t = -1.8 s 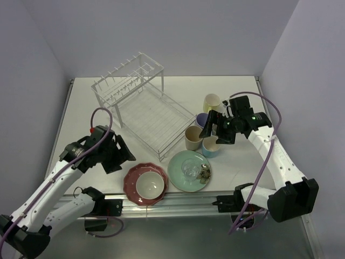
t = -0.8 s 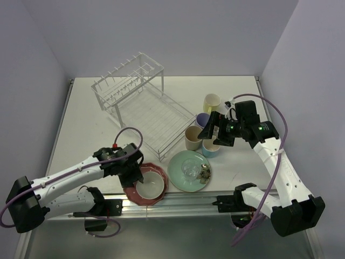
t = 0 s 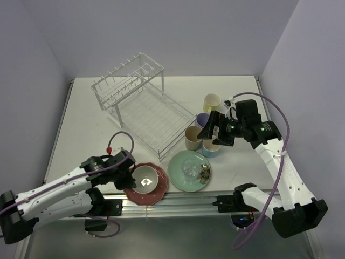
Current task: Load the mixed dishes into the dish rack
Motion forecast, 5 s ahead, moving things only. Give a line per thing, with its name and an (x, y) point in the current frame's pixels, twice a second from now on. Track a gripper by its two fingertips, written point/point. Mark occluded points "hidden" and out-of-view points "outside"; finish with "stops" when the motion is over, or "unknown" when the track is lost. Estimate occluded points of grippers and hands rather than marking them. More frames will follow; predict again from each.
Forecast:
beige floral bowl: (145, 180) (154, 158) (159, 146) (159, 145) (160, 143) (159, 143) (157, 143) (155, 144) (156, 146) (157, 147) (154, 128)
robot's left gripper: (134, 185)/(135, 185) (144, 158)/(144, 158) (152, 151)/(152, 151) (152, 149)/(153, 149) (153, 149)/(153, 148) (154, 148)/(154, 148) (151, 148)/(151, 148) (149, 150)/(149, 150) (149, 151)/(151, 149) (146, 152)/(155, 142) (135, 163)/(147, 151)
robot's right gripper: (198, 137)/(212, 142) (170, 140)/(180, 139) (166, 145)/(176, 144) (164, 145)/(174, 144) (163, 144)/(173, 143) (160, 144)/(169, 143) (162, 145)/(168, 143) (161, 144)/(164, 144) (161, 145)/(164, 144) (161, 146)/(167, 146) (151, 125)/(163, 123)

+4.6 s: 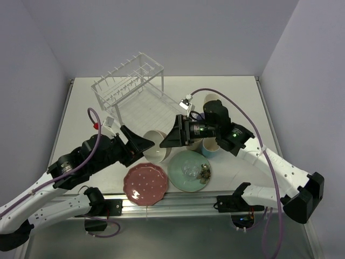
beige floral bowl: (157, 147) (153, 123) (166, 111) (163, 115) hidden (162, 110) (162, 110) (161, 114) (162, 117) (163, 119) (162, 121)
robot's left gripper: (144, 153)/(153, 142) (135, 165)/(147, 153) (133, 168)/(145, 156) (132, 173)/(145, 162) (129, 175)/(141, 164) (125, 178)/(136, 167) (125, 179)/(137, 168) stops
robot's right gripper: (160, 145)/(167, 144) (151, 122)/(163, 119) (158, 112)/(171, 106) (156, 120)/(167, 110) (156, 114)/(166, 104) (155, 113)/(164, 104) (154, 114)/(164, 105) (150, 122)/(160, 110) (149, 125)/(161, 114) (154, 122)/(168, 114) (169, 126)/(169, 126)

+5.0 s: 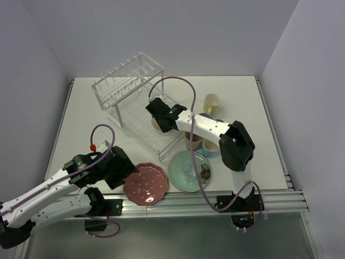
beige floral bowl: (162, 121) (153, 111) (146, 105) stops
clear drinking glass: (191, 169) (191, 169) (191, 169) (191, 169) (191, 169) (191, 169) (190, 167) (190, 154) (180, 132) (176, 124) (174, 123)
robot's left gripper: (124, 181)/(137, 170) (126, 182)/(139, 170) (126, 183)/(139, 172) (131, 175)/(144, 167) (156, 167)/(168, 163) (171, 169)/(183, 168) (178, 172)/(181, 172) (181, 158)/(181, 157) (172, 135)/(172, 135) (169, 126)/(169, 126) (168, 122)/(168, 122)
robot's right gripper: (169, 126)/(169, 126) (166, 121)/(166, 121) (162, 120)/(162, 120) (169, 111)/(180, 109) (198, 152)/(211, 152) (208, 154)/(221, 155) (213, 154)/(226, 155) (198, 149)/(215, 149) (189, 126)/(195, 130) (186, 120)/(189, 124) (183, 116)/(188, 119)

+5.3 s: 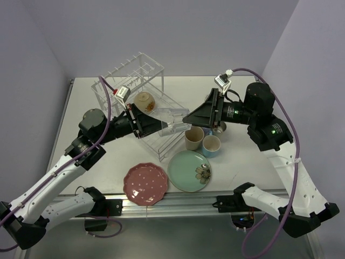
clear drinking glass: (172, 122) (169, 122) (166, 120) (163, 119) (159, 116) (160, 105) (164, 102) (164, 107) stops
robot's left gripper: (166, 124)/(166, 124) (165, 125)/(165, 125) (162, 124)/(162, 124) (163, 126)/(162, 123) (153, 134)/(155, 124) (134, 142)/(141, 129) (126, 143)/(140, 130) (127, 135)/(142, 124) (124, 131)/(140, 120) (125, 130)/(141, 119) (127, 130)/(143, 119)
robot's right gripper: (183, 119)/(188, 122) (182, 117)/(181, 122) (181, 113)/(179, 118) (176, 112)/(175, 116) (170, 109)/(172, 114) (165, 94)/(171, 100) (160, 98)/(173, 97) (160, 107)/(173, 103) (158, 105)/(170, 101) (155, 102)/(172, 98) (216, 82)/(231, 88)

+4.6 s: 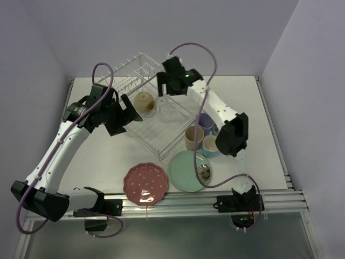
yellow mug: hidden (212, 104) (211, 104) (208, 104) (190, 95) (182, 98) (177, 105) (173, 110) (169, 109) (163, 111) (162, 104)
robot's left gripper: (126, 130)/(141, 119) (128, 128)/(143, 118) (129, 124)/(143, 115) (133, 120)/(145, 112) (146, 113)/(156, 106) (154, 111)/(164, 105) (153, 114)/(163, 107) (153, 113)/(163, 106) (159, 115)/(164, 113) (157, 118)/(159, 118) (156, 109)/(157, 108)
robot's right gripper: (162, 94)/(180, 93) (215, 91)/(230, 96) (213, 102)/(222, 105) (215, 103)/(215, 103) (197, 89)/(197, 89) (186, 97)/(186, 97) (185, 101)/(185, 101) (181, 105)/(181, 105) (175, 102)/(175, 102) (161, 99)/(179, 93) (177, 109)/(193, 112)

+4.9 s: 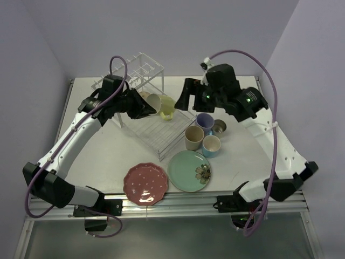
beige floral bowl: (144, 103) (144, 103) (144, 103) (144, 103) (144, 103) (144, 103) (144, 103) (141, 101) (135, 100) (131, 103) hidden
clear drinking glass: (163, 108) (163, 108) (163, 108) (163, 108) (163, 108) (163, 108) (163, 107) (159, 103) (153, 99) (151, 97) (149, 97)
yellow mug: (161, 106) (170, 88) (170, 84) (170, 83) (171, 93) (172, 105) (173, 112) (169, 112) (163, 107) (160, 103) (159, 102)
robot's left gripper: (154, 112)/(155, 111) (164, 94)/(165, 93) (166, 91)/(166, 90) (165, 96)/(169, 86) (136, 119)/(150, 109) (123, 136)/(139, 126) (125, 132)/(141, 122) (124, 128)/(140, 118) (123, 131)/(139, 121) (125, 132)/(141, 122) (137, 136)/(153, 129)
robot's right gripper: (175, 106)/(192, 108) (171, 107)/(174, 116) (173, 93)/(172, 98) (169, 93)/(169, 96) (172, 102)/(174, 104) (174, 118)/(177, 118) (176, 120)/(179, 119) (170, 119)/(173, 118) (165, 115)/(168, 114) (157, 114)/(172, 109) (169, 100)/(186, 99)

